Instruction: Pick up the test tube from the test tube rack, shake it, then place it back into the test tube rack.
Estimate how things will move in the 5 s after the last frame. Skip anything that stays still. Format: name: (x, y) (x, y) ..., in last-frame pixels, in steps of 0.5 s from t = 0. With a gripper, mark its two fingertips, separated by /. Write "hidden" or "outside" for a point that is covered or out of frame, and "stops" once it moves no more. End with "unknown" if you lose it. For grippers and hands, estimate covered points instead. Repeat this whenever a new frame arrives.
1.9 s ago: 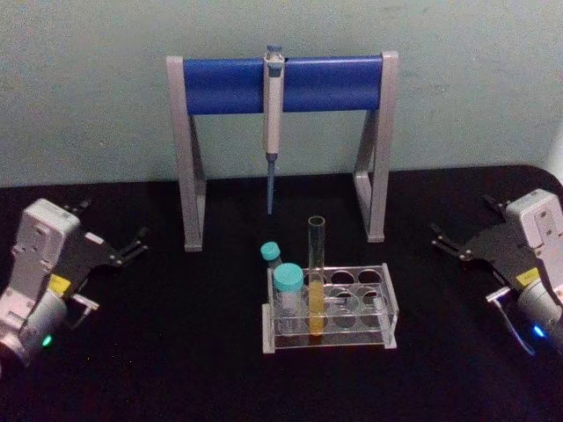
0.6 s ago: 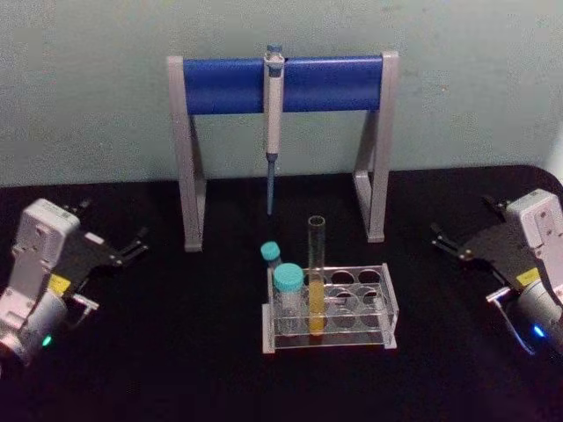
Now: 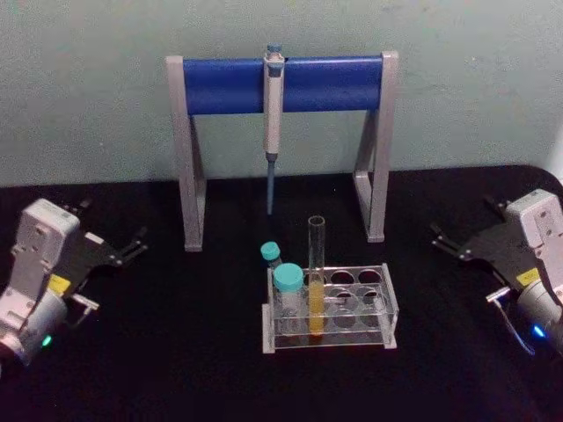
robot's right gripper: (437, 225)/(487, 198) (437, 225)/(487, 198) (432, 241)/(482, 212) (385, 268)/(432, 238) (324, 281)/(367, 247) (298, 265)/(339, 231) (284, 260)/(325, 226) (285, 260)/(325, 226) (292, 252)/(317, 232) (302, 246)/(311, 238) (303, 243)/(312, 235)

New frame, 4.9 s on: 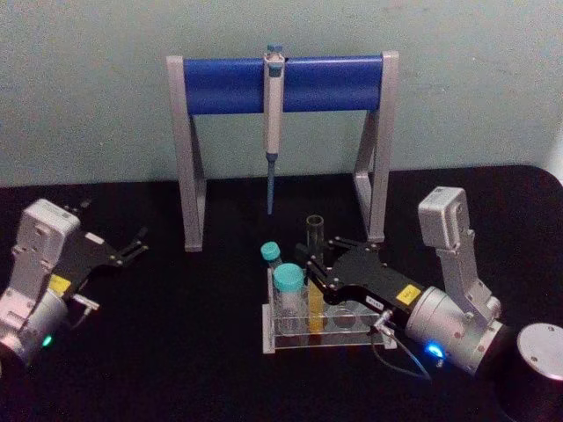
glass test tube with yellow liquid: (315, 274) (320, 262) (328, 231) (333, 200) (342, 188) (360, 201) (346, 210) (342, 198) (362, 193) (361, 197) (343, 201)
robot's right gripper: (303, 245)/(312, 237) (307, 239)/(317, 231) (318, 200)/(329, 191) (325, 163)/(336, 154) (326, 158)/(337, 150) (361, 164)/(372, 157) (330, 186)/(340, 178) (335, 162)/(346, 155) (351, 159)/(363, 152) (364, 185)/(375, 177) (327, 187)/(338, 179)

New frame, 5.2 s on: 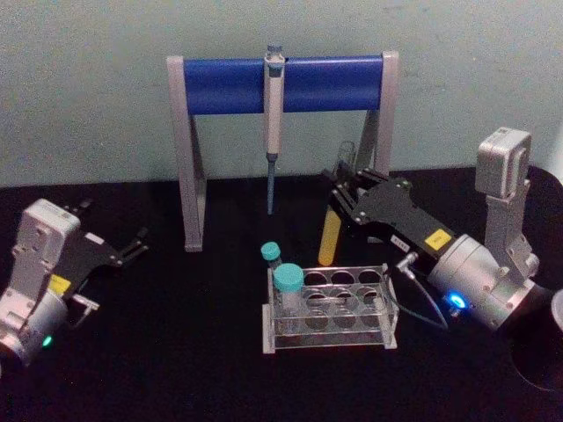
glass test tube with yellow liquid: (336, 203) (347, 198) (354, 200) (355, 214) (356, 228) (350, 204) (353, 197) (354, 196) (351, 205) (343, 228) (332, 241)
robot's right gripper: (330, 171)/(341, 164) (345, 163)/(356, 156) (347, 162)/(358, 156) (372, 167)/(384, 160) (350, 195)/(361, 187) (335, 172)/(346, 165) (346, 165)/(357, 158) (346, 165)/(357, 158) (343, 172)/(354, 165) (333, 199)/(343, 190) (323, 210)/(331, 201)

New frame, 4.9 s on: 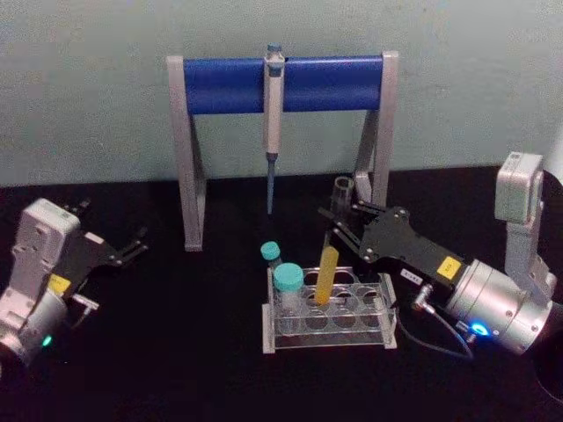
glass test tube with yellow liquid: (333, 240) (328, 244) (325, 254) (323, 265) (320, 274) (320, 280) (319, 283) (318, 282) (314, 277) stops
robot's right gripper: (324, 209)/(333, 200) (319, 213)/(328, 204) (314, 223)/(323, 215) (311, 235)/(320, 227) (309, 246)/(318, 237) (308, 253)/(317, 245) (308, 255)/(316, 247) (306, 256)/(317, 245) (296, 264)/(324, 236) (292, 270)/(329, 233) (312, 220)/(355, 182)

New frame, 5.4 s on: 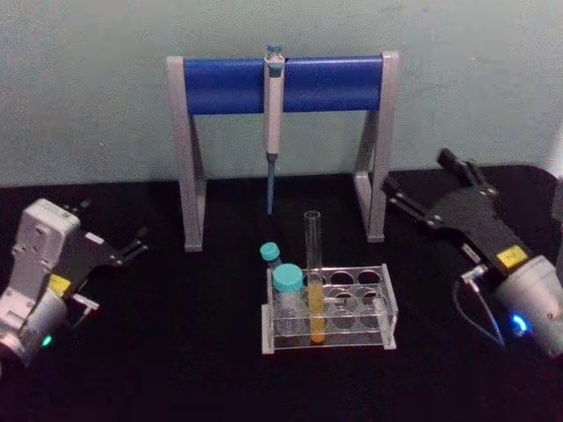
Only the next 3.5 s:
robot's right gripper: (392, 179)/(448, 153) (417, 242)/(472, 226) (409, 277)/(461, 263) stops

